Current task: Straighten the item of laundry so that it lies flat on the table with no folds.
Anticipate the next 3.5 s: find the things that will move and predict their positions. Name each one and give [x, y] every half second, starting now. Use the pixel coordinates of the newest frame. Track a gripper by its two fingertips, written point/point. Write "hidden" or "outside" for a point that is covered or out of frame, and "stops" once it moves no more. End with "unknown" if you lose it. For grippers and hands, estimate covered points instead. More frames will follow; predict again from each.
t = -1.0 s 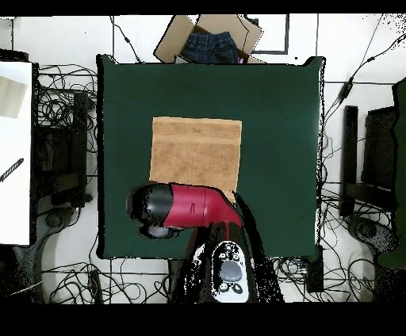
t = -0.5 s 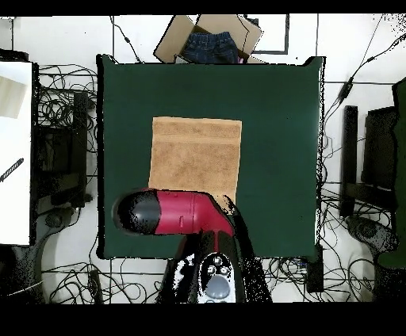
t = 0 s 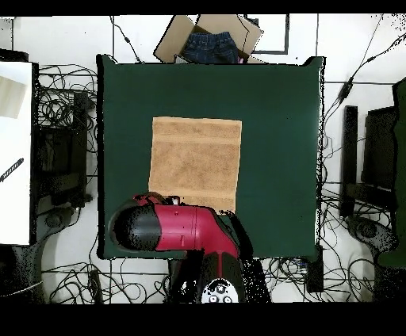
gripper: [159, 196]/[173, 196] [166, 195]/[180, 196] [176, 198]/[190, 200] [180, 204]/[194, 206] stops

